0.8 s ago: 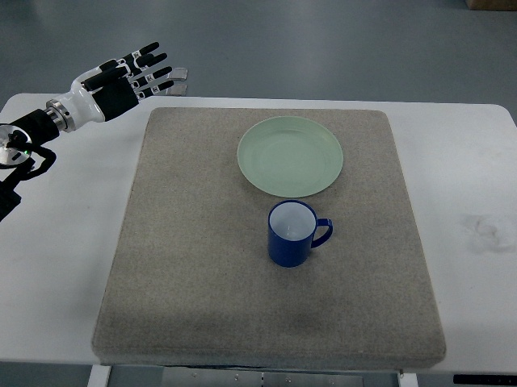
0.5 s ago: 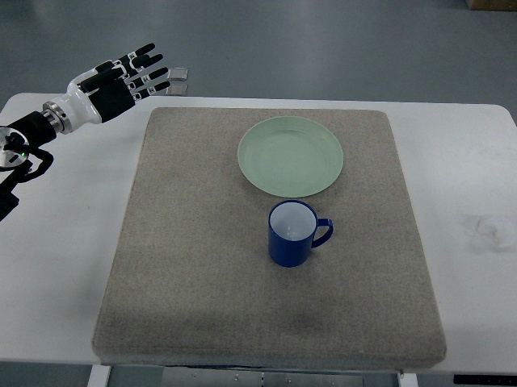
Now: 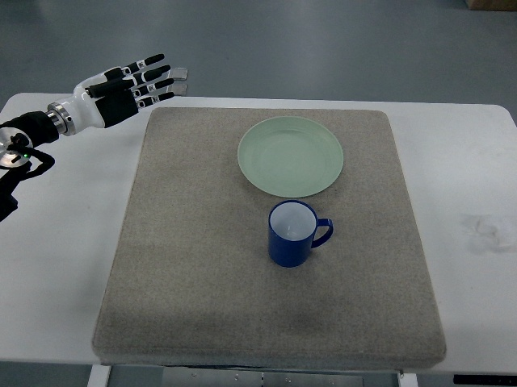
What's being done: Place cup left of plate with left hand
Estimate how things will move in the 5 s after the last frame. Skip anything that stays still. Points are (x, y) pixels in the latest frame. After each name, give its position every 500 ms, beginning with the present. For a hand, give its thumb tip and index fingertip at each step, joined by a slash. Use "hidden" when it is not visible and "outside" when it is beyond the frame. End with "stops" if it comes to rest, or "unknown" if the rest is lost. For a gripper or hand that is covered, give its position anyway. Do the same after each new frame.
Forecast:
blue mug with white interior: (294, 234) (294, 234) (294, 234) (294, 234) (294, 234) (294, 234) (294, 234) (295, 236) (293, 229) (263, 191) (205, 138)
black and white left robot hand: (132, 83)/(163, 56) (159, 111)/(160, 71) (193, 158)/(205, 109) (228, 206)/(247, 150) (260, 233)/(283, 174) (286, 253)/(312, 194) (292, 260)/(319, 201) (294, 258)/(320, 210) (294, 245)/(318, 203) (267, 202)/(286, 163) (210, 146)/(222, 106)

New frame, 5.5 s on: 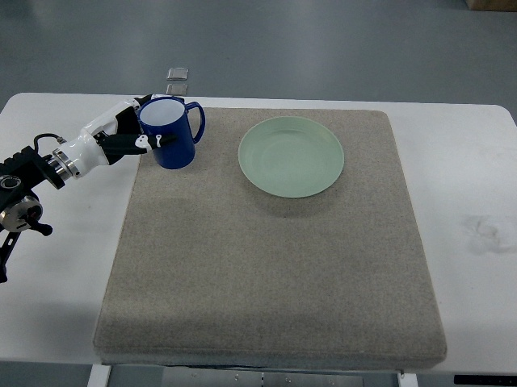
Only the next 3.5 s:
blue mug with white interior: (169, 133) (156, 132) (156, 137) (160, 143) (162, 148) stops
black and white left robot hand: (175, 139)/(184, 102) (166, 135)/(167, 103) (152, 121)/(147, 82) (136, 103)/(126, 57) (119, 82)/(108, 33) (96, 46)/(97, 17) (87, 26)/(96, 9) (93, 27)/(102, 10)

